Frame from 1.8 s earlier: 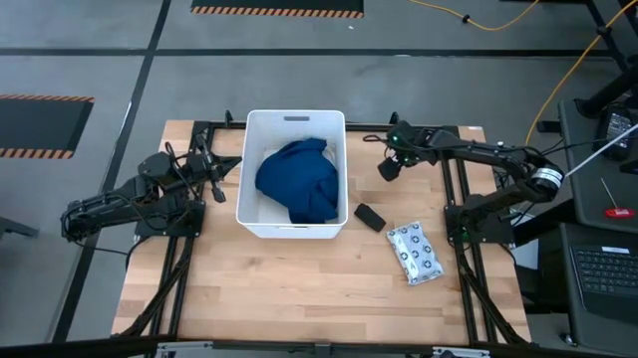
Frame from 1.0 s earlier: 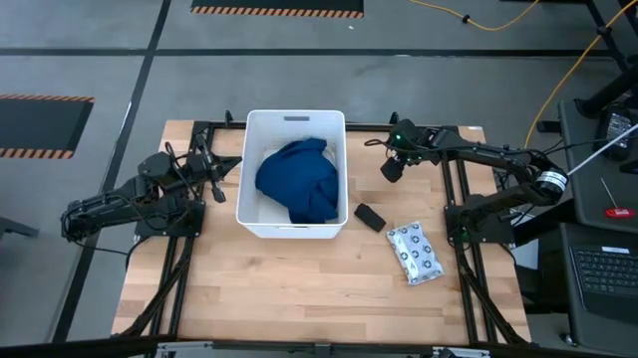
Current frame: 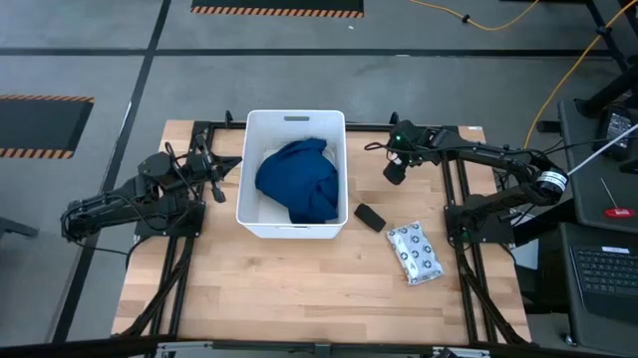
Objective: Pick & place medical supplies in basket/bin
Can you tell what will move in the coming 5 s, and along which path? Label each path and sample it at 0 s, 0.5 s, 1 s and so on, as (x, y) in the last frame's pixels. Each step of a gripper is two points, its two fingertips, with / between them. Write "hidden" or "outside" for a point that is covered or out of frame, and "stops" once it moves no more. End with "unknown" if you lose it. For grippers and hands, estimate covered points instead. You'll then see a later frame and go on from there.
robot's right gripper: (391, 167)/(402, 154) (393, 163)/(405, 150) (392, 166)/(403, 153) (392, 168)/(405, 159) (390, 169)/(405, 162) (390, 168)/(405, 162) (389, 167)/(404, 162) (388, 170)/(403, 165) (388, 170)/(404, 167) (391, 175)/(406, 170) (392, 173)/(400, 170)

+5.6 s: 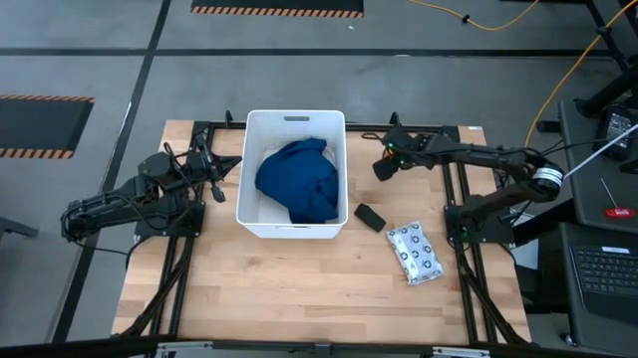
orange pill bottle with white cap: (390, 153) (383, 140) (370, 129) (339, 130) (320, 134) (313, 147) (311, 161) (311, 170) stops
robot's right gripper: (387, 164)/(396, 159) (381, 147)/(390, 141) (363, 142)/(372, 135) (336, 143)/(343, 135) (319, 149)/(325, 139) (314, 159)/(319, 149) (316, 170)/(319, 160) (316, 181)/(319, 170) stops

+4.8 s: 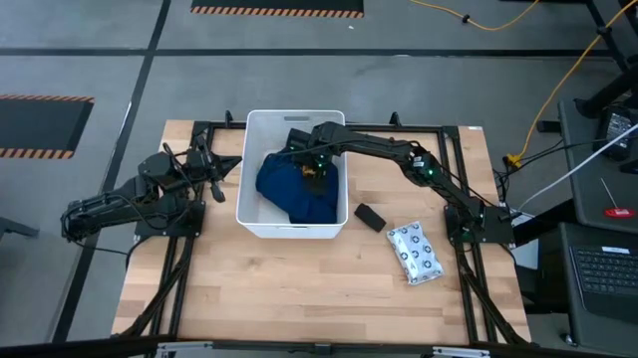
robot's right gripper: (316, 182)/(319, 168) (314, 176)/(318, 160) (316, 166)/(319, 148) (328, 162)/(333, 144) (342, 163)/(346, 148) (359, 182)/(361, 167) (363, 189)/(366, 177) (370, 197)/(371, 190) (373, 213)/(374, 212) (377, 222)/(380, 215) (375, 229)/(381, 213)

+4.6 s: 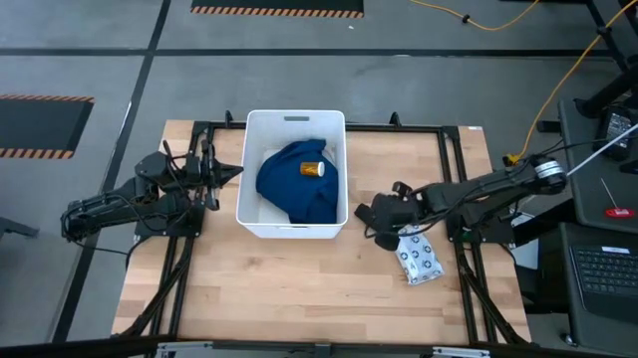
black bandage roll: (370, 217) (370, 217) (370, 217) (371, 211) (372, 206) (375, 188) (371, 167) (351, 166) (344, 164) stops
robot's left gripper: (243, 169)/(243, 169) (243, 169)/(243, 169) (245, 171)/(245, 171) (245, 171)/(245, 171) (244, 169)/(244, 170) (242, 166)/(242, 167) (239, 167)/(239, 167) (259, 158)/(259, 158) (291, 154)/(290, 163) (324, 153)/(323, 167) (339, 155)/(337, 169)
robot's right gripper: (377, 223)/(380, 212) (374, 228)/(381, 212) (368, 228)/(375, 213) (370, 224)/(378, 211) (371, 216)/(375, 210) (377, 197)/(381, 191) (371, 172)/(375, 166) (347, 176)/(348, 167) (340, 170)/(341, 161) stops

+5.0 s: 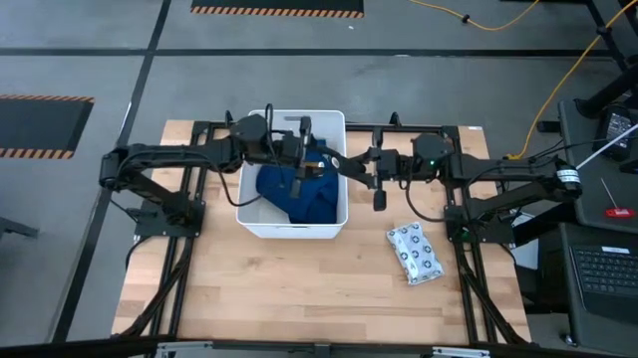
orange pill bottle with white cap: (312, 169) (312, 169) (312, 169) (312, 169) (312, 169) (312, 169) (312, 169) (306, 169) (295, 168) (285, 167) (278, 165)
black bandage roll: (344, 166) (345, 171) (336, 168) (325, 164) (304, 159) (281, 161) (278, 177) hidden hidden hidden hidden
robot's left gripper: (339, 155)/(337, 169) (340, 166)/(337, 180) (339, 174)/(338, 178) (332, 165)/(331, 168) (299, 154)/(299, 156) (278, 160)/(278, 162) (275, 176)/(276, 177) (276, 186)/(276, 188) (275, 183)/(275, 188) (273, 175)/(273, 183) (271, 172)/(271, 178)
robot's right gripper: (340, 172)/(340, 163) (340, 175)/(340, 166) (340, 174)/(340, 165) (345, 169)/(346, 152) (357, 161)/(360, 148) (362, 170)/(362, 170) (358, 175)/(358, 175) stops

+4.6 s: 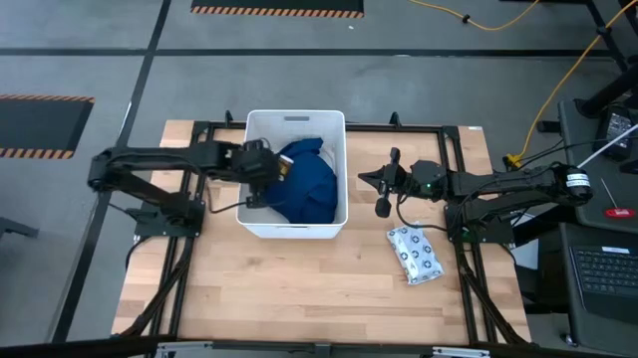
orange pill bottle with white cap: (283, 167) (277, 164) (270, 162) stops
robot's left gripper: (271, 173)/(271, 181) (272, 175)/(271, 180) (278, 191)/(277, 195) (278, 183)/(278, 193) (276, 178)/(275, 192) (269, 173)/(269, 182) (245, 177)/(245, 177) stops
robot's right gripper: (358, 176)/(359, 175) (358, 176)/(358, 176) (358, 176)/(358, 176) (358, 176)/(359, 176) (358, 176)/(359, 176) (363, 184)/(363, 184) (375, 200)/(375, 200) (387, 221)/(387, 221) (397, 241)/(397, 241) (400, 251)/(407, 245) (394, 257)/(409, 244)

